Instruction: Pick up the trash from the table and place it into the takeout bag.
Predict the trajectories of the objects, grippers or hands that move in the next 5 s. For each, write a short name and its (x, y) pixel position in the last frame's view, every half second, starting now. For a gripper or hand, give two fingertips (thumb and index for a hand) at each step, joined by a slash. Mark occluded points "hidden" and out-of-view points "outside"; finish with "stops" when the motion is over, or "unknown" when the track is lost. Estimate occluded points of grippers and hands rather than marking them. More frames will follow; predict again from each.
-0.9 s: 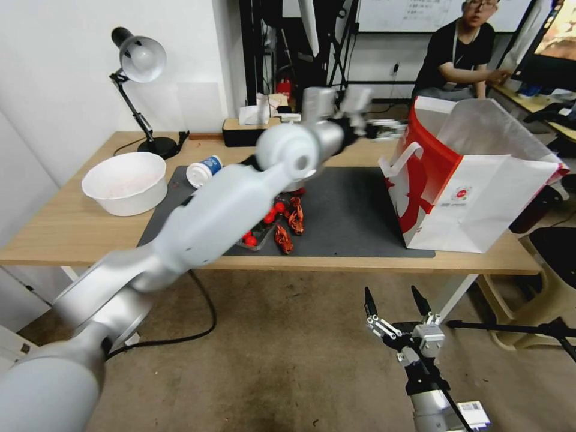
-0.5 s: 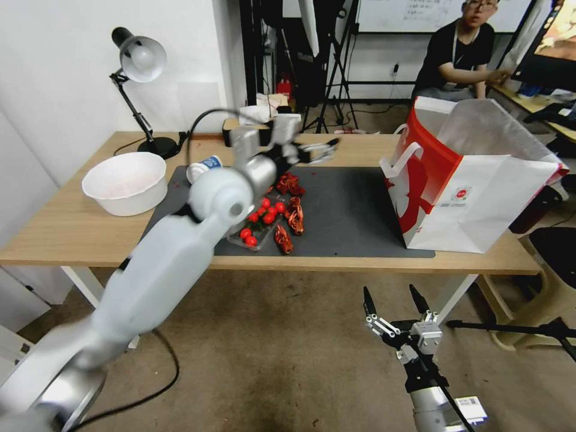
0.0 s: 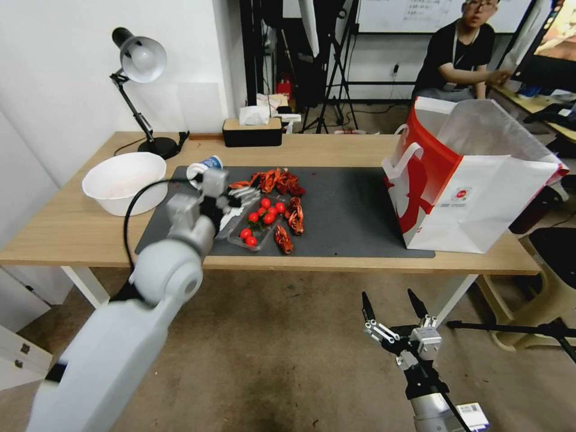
blue and white paper cup: (204, 172) (204, 172) (204, 172) (204, 172) (204, 172) (204, 172) (204, 172) (204, 172) (205, 171) (210, 157) (241, 132)
hand on the right: (478, 97)/(481, 102) (478, 97)/(481, 102) (478, 97)/(481, 102) (478, 97)/(481, 102) (479, 97)/(482, 102) (475, 93)/(480, 97) (471, 83)/(476, 87) (476, 78)/(479, 83) (503, 64)/(507, 69) (529, 48)/(536, 51) (529, 48)/(536, 51)
robot's left gripper: (218, 170)/(258, 177) (169, 198)/(214, 199) (154, 222)/(200, 220) (137, 248)/(184, 243) (176, 201)/(215, 198) (188, 168)/(222, 163) (194, 154)/(226, 154) (187, 159)/(218, 160) (185, 165)/(216, 165) (192, 175)/(215, 172) (216, 125)/(237, 124)

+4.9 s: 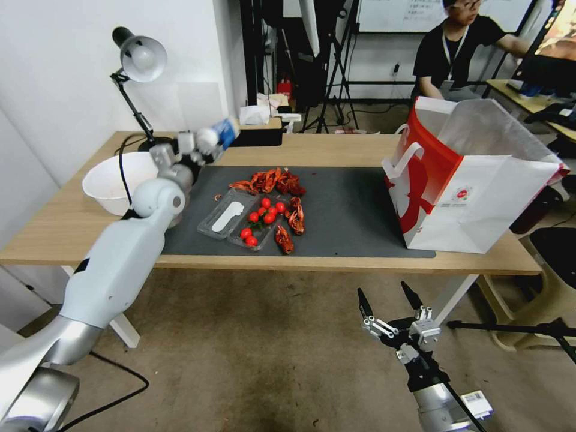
blue and white paper cup: (217, 137) (336, 112) (455, 87) (488, 92) hidden hidden hidden hidden hidden hidden hidden
hand on the right: (529, 48)/(536, 51) outside outside outside (455, 100)/(457, 105) stops
robot's left gripper: (204, 140)/(224, 138) (309, 93)/(333, 96) (426, 84)/(458, 91) (452, 100)/(484, 116) (439, 94)/(485, 117) (372, 97)/(415, 112) (275, 130)/(315, 139) (208, 187)/(250, 193) (147, 251)/(193, 247) (150, 267)/(196, 263) (153, 270)/(197, 266)
robot's right gripper: (403, 282)/(361, 288) (401, 282)/(360, 288) (406, 283)/(363, 289) (405, 285)/(363, 291) (404, 285)/(362, 291) (403, 284)/(361, 290) (403, 283)/(362, 289) (403, 287)/(361, 294) (404, 280)/(363, 289) (411, 266)/(370, 272) (414, 268)/(373, 272)

